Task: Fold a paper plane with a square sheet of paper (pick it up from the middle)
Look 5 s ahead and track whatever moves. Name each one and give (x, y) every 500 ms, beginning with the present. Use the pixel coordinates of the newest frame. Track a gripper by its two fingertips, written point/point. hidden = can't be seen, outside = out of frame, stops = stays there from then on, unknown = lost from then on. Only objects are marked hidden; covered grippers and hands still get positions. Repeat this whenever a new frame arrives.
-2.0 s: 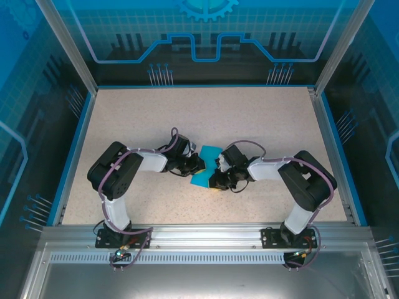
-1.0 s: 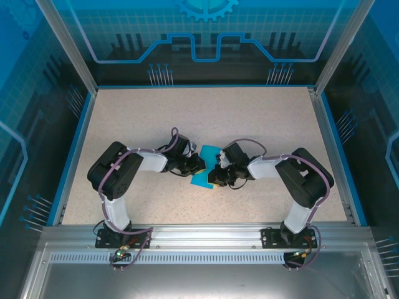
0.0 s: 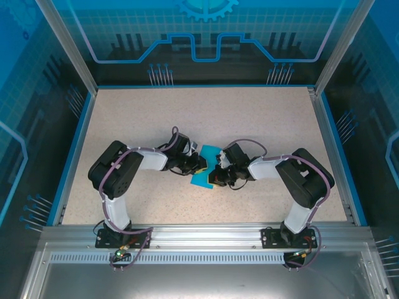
robot's left gripper: (204, 169)/(207, 167) (199, 161)/(201, 159) (198, 156)/(201, 154) (206, 169)/(208, 168) stops

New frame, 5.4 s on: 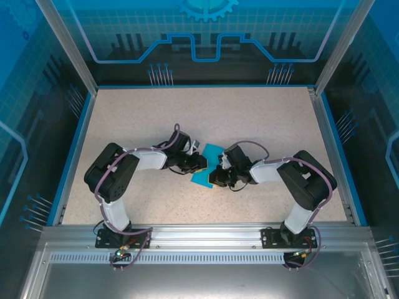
blue folded paper sheet: (208, 165) (208, 165) (208, 165) (208, 165) (208, 165) (208, 165) (208, 165) (208, 165) (208, 164) (210, 162) (216, 158)
robot's left gripper: (205, 169)/(208, 167) (208, 174)/(210, 173) (206, 170)/(208, 169) (198, 161)/(200, 159) (200, 156)/(203, 155) (204, 166)/(207, 165) (204, 166)/(207, 165) (205, 166)/(207, 165) (205, 166)/(207, 165) (205, 163)/(208, 162) (198, 153)/(204, 151)
robot's right gripper: (209, 182)/(209, 182) (209, 182)/(209, 182) (209, 181)/(209, 181) (209, 181)/(209, 181) (209, 181)/(210, 181) (212, 171)/(217, 173) (214, 176)/(219, 178) (213, 175)/(217, 177) (210, 171)/(214, 173) (211, 172)/(212, 172) (215, 172)/(215, 172)

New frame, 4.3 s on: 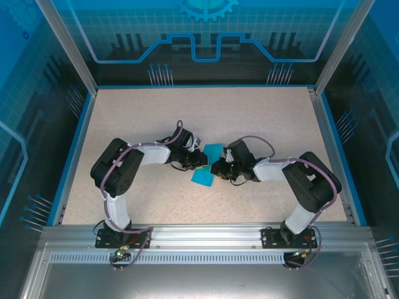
blue folded paper sheet: (208, 164) (213, 160) (219, 156) (231, 147) (235, 148) (227, 159) (216, 166) (216, 167) stops
robot's left gripper: (205, 166)/(208, 165) (203, 156)/(207, 154) (188, 154)/(195, 152) (177, 153)/(186, 150) (164, 155)/(175, 151) (149, 158)/(162, 151) (148, 161)/(161, 153) (153, 165)/(166, 158) (158, 166)/(171, 160) (160, 166)/(173, 160) (161, 167)/(174, 160)
robot's right gripper: (211, 171)/(212, 172) (213, 171)/(213, 171) (219, 166)/(220, 167) (234, 157)/(235, 157) (240, 156)/(241, 156) (225, 169)/(226, 168) (207, 174)/(213, 172) (207, 167)/(213, 168) (206, 172)/(210, 173) (206, 174)/(210, 176) (202, 173)/(207, 176)

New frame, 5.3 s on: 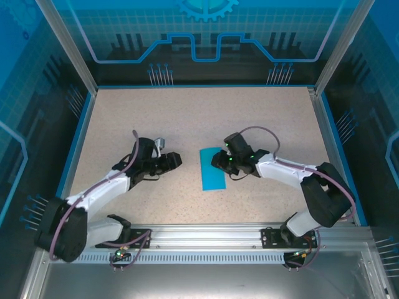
robot's left gripper: (173, 164)/(181, 160) (201, 161)/(206, 159) (203, 161)/(208, 160) (203, 164)/(208, 162) (203, 165)/(207, 164) (203, 166)/(208, 164) (199, 168)/(207, 167) (200, 175)/(208, 175) (202, 177)/(210, 178) (204, 176)/(211, 177) (204, 174)/(211, 174)
robot's right gripper: (213, 163)/(218, 166) (222, 170)/(227, 172) (221, 171)/(226, 174) (220, 171)/(225, 173) (218, 170)/(223, 173) (221, 170)/(223, 171) (221, 172)/(222, 173) (220, 170)/(223, 173) (219, 169)/(221, 170) stops

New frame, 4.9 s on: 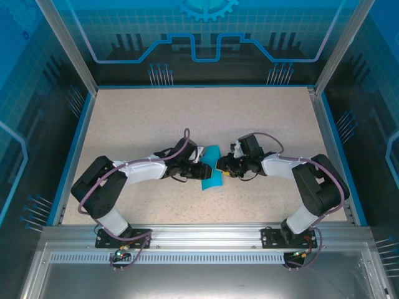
robot's left gripper: (203, 174)/(211, 175) (203, 174)/(211, 174) (200, 175)/(211, 178) (207, 180)/(220, 187) (207, 181)/(219, 190) (209, 182)/(221, 193) (214, 183)/(217, 186) (209, 180)/(210, 180) (209, 179)/(209, 179) (207, 178)/(208, 178) (205, 176)/(206, 176)
robot's right gripper: (216, 168)/(220, 171) (216, 168)/(220, 171) (216, 168)/(218, 169) (217, 168)/(220, 170) (219, 170)/(220, 170) (219, 170)/(220, 171) (220, 170)/(222, 171) (222, 167)/(226, 170) (218, 157)/(220, 158) (216, 160)/(218, 161) (216, 160)/(218, 160)

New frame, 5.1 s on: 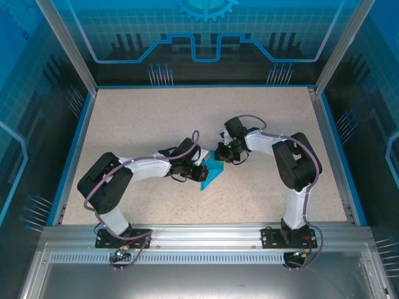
robot's right gripper: (216, 160)/(218, 160) (216, 160)/(218, 160) (216, 160)/(218, 160) (216, 160)/(218, 160) (216, 160)/(218, 160) (217, 158)/(220, 159) (220, 172)/(220, 172) (211, 173)/(211, 173) stops

